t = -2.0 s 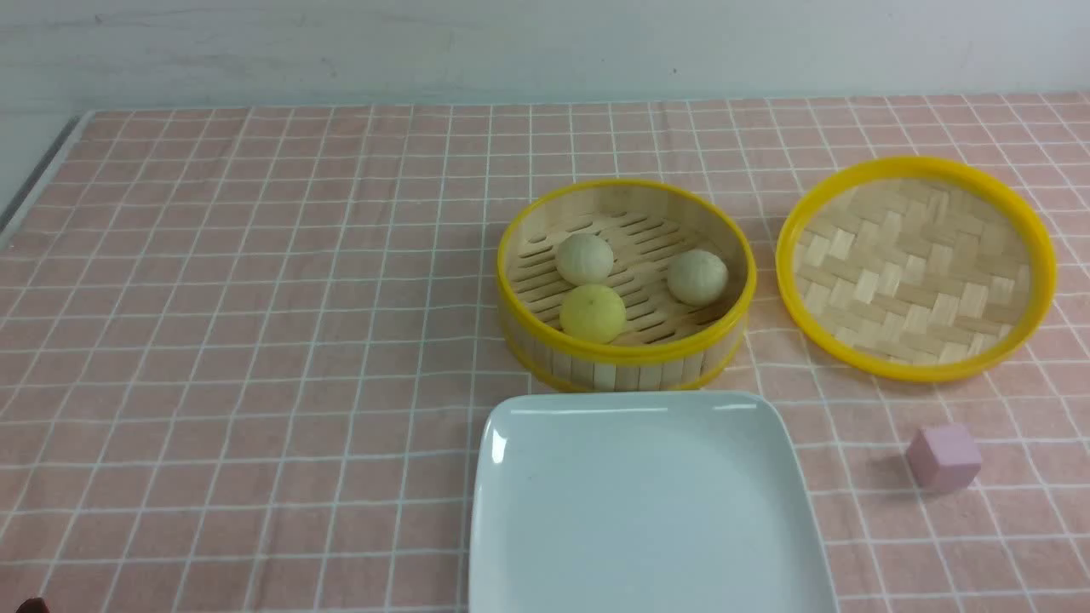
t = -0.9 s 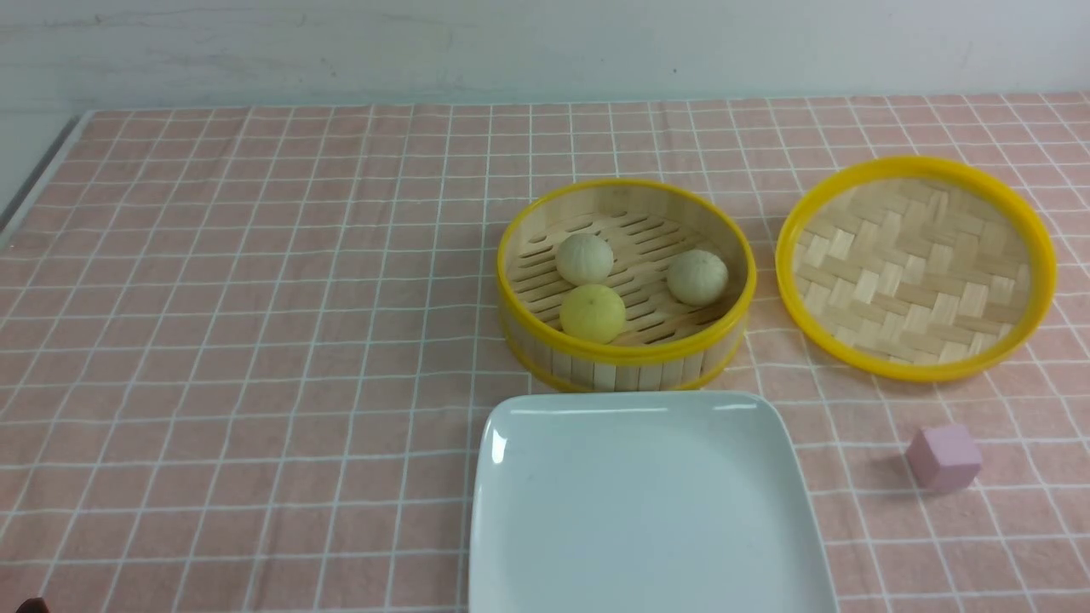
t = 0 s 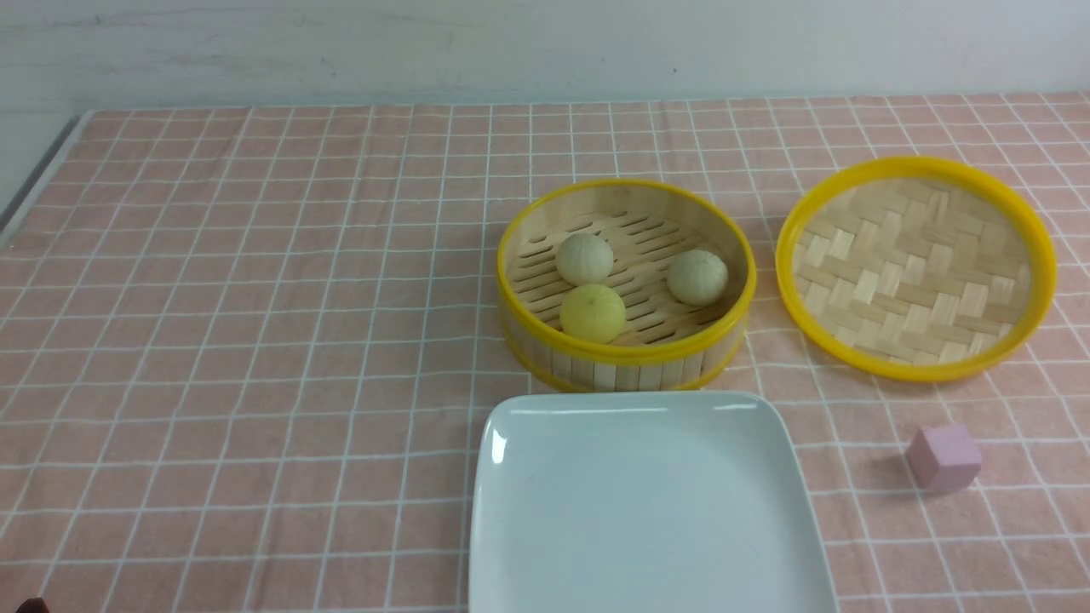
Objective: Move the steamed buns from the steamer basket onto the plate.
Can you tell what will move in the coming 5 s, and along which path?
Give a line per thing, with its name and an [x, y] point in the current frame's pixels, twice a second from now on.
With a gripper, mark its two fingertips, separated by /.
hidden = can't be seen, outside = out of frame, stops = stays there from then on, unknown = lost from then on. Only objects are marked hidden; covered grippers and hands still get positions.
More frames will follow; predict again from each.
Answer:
robot's left gripper: outside outside outside outside outside outside outside outside outside/[56, 391] [69, 310]/[153, 336] [100, 332]/[180, 363]
robot's right gripper: outside outside outside outside outside outside outside outside [969, 180]/[1016, 141] [743, 221]/[770, 189] [705, 244]/[737, 209]

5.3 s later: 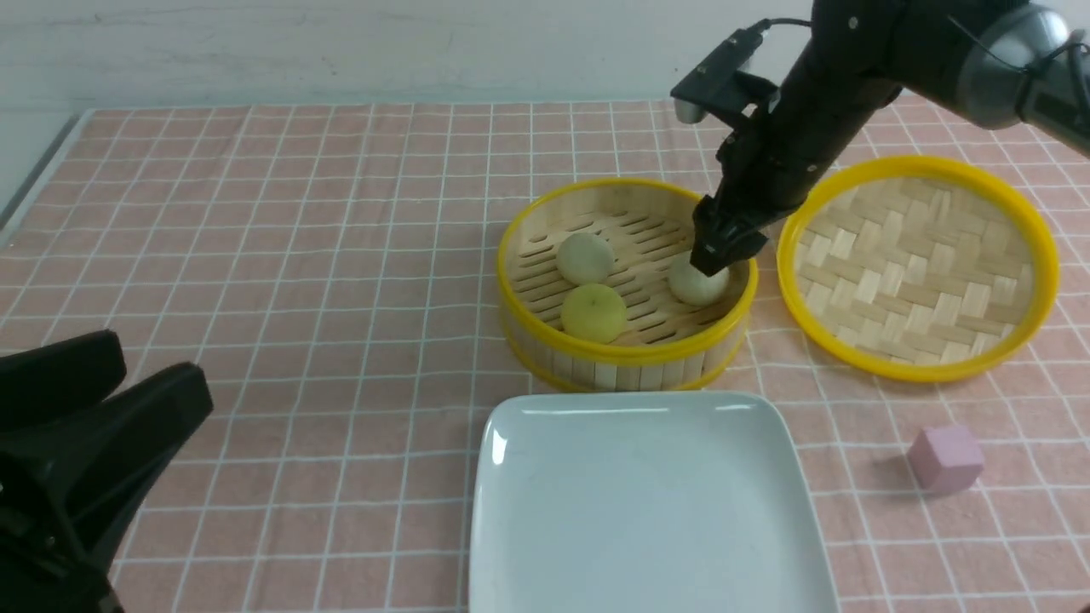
white steamed bun: [697, 278] [697, 278] [700, 274] [707, 172] [715, 274] [724, 375] [725, 445] [715, 467] [716, 461] [717, 455] [717, 451]
robot's left gripper: [120, 351]/[198, 384] [137, 368]/[213, 405] [145, 377]/[219, 414] [146, 380]/[219, 417] [138, 375]/[213, 412] [136, 373]/[210, 410] [139, 376]/[213, 414] [159, 398]/[230, 439] [214, 430]/[276, 469] [308, 280]/[350, 304] [466, 232]/[513, 262]
robot's right gripper: [691, 267]/[721, 233] [674, 286]/[701, 250] [692, 273]/[697, 266] [704, 148]/[706, 146] [772, 131]/[775, 130] [754, 443]/[757, 441] [709, 443]/[711, 440] [699, 443]/[732, 399] [766, 288]/[808, 227] [933, 328]/[969, 252] [952, 389]/[982, 312]

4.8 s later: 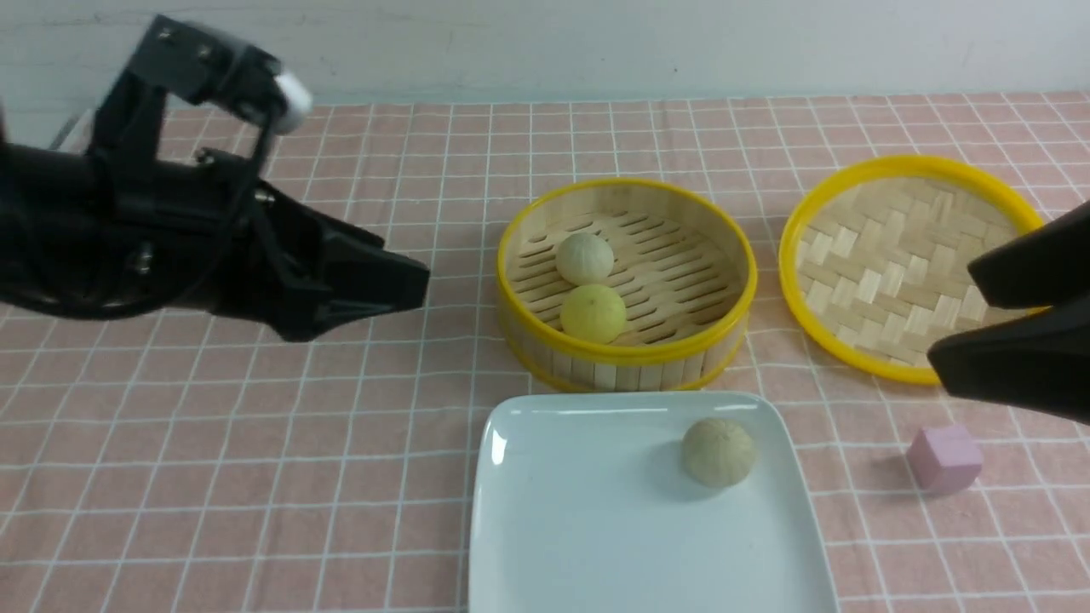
yellow steamed bun: [593, 313] [593, 313] [593, 313] [593, 313] [593, 313] [593, 313] [593, 313] [591, 292] [573, 216] [581, 361] [620, 436]
robot's left gripper: [394, 254]/[434, 285] [504, 233]/[552, 262] [593, 247]/[641, 263] [486, 234]/[529, 256] [537, 270]/[575, 291] [573, 276]/[608, 298] [588, 293]/[622, 316] [605, 289]/[607, 291] [577, 174]/[580, 175] [576, 358]/[578, 360] [649, 447]/[651, 449]
robot's right gripper: [943, 359]/[978, 285] [964, 428]/[992, 352] [975, 454]/[998, 376] [975, 455]/[999, 376] [975, 455]/[999, 376] [975, 455]/[999, 376] [979, 464]/[1001, 384] [981, 468]/[1002, 387] [979, 468]/[1001, 388] [982, 472]/[997, 405] [989, 482]/[1001, 420]

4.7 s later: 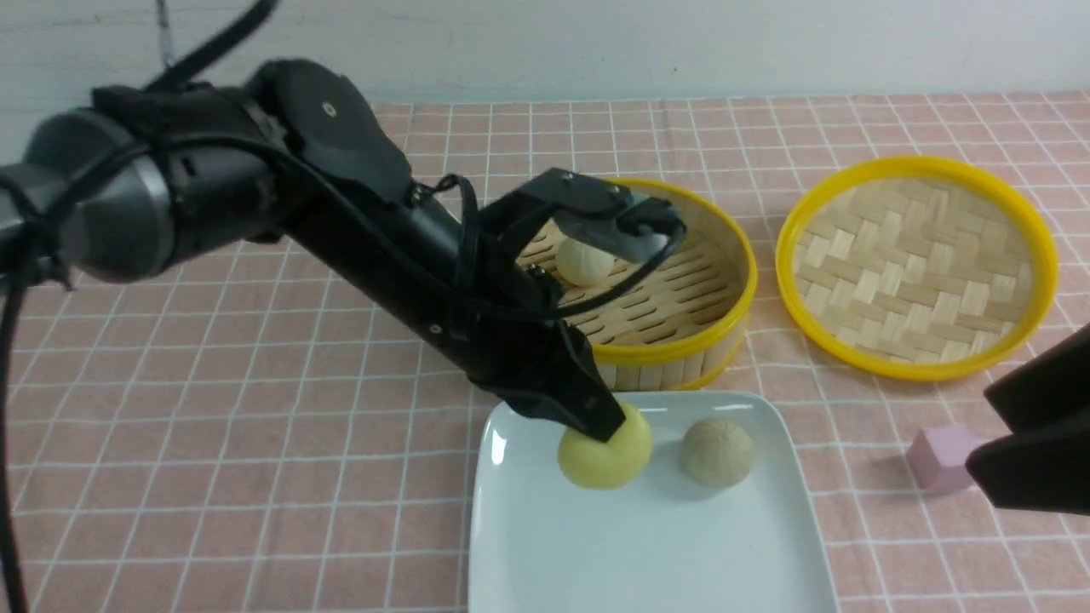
yellow steamed bun: [605, 444] [630, 431] [628, 454] [631, 472] stops
robot's left gripper: [612, 424]/[614, 425] [642, 416]/[644, 418] [637, 445]/[640, 449] [637, 459]/[673, 495] [679, 305]/[725, 349] [537, 222]/[597, 253] [499, 161]/[559, 179] [562, 208]/[608, 234] [575, 233]/[618, 260] [589, 247]/[615, 264] [564, 204]/[567, 206]

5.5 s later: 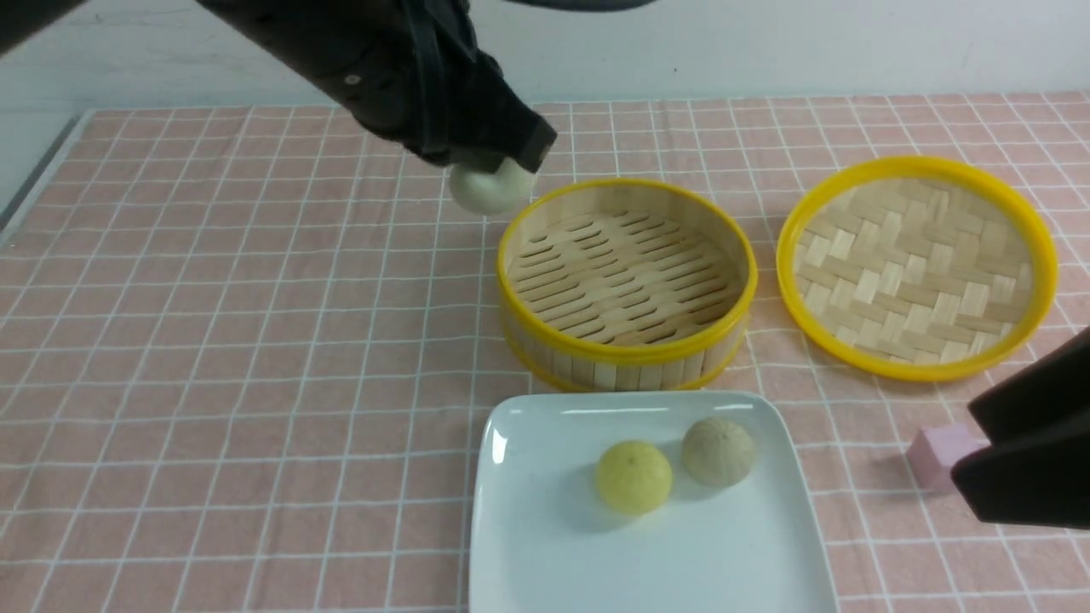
white steamed bun: [492, 177] [528, 346] [556, 473] [548, 465] [542, 473] hidden [543, 490] stops
robot's left gripper: [489, 178]/[494, 180] [551, 478]/[554, 480] [561, 455]/[565, 457] [550, 438]/[554, 441] [547, 463]/[552, 467] [518, 475]/[563, 516] [521, 299]/[589, 355] [342, 96]/[428, 158] [305, 43]/[399, 104] [310, 11]/[408, 70] [311, 12]/[408, 70]
robot's right gripper: [971, 485]/[983, 426] [973, 486]/[983, 425] [973, 486]/[982, 425] [973, 486]/[982, 425] [973, 486]/[982, 425] [973, 486]/[982, 425] [977, 478]/[988, 417] outside outside outside outside

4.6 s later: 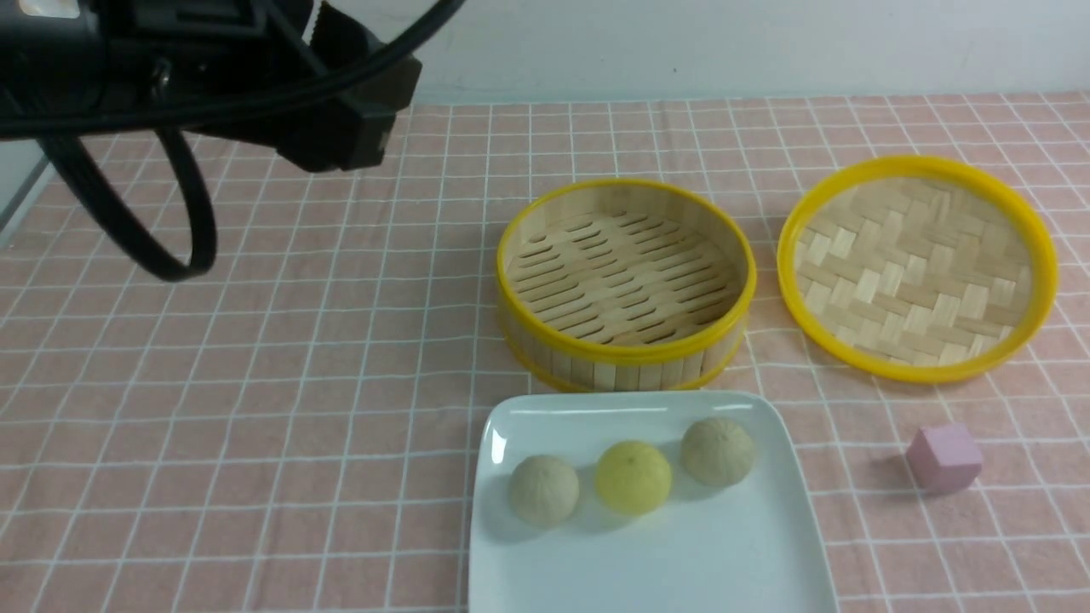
robot's left gripper: [310, 11]/[408, 70] [311, 12]/[408, 70] [311, 12]/[408, 70] [314, 14]/[410, 71] [314, 14]/[410, 70] [313, 18]/[409, 74] [312, 26]/[408, 82] [312, 27]/[407, 84] [311, 38]/[406, 94] [314, 34]/[409, 89] [133, 297]/[228, 308]

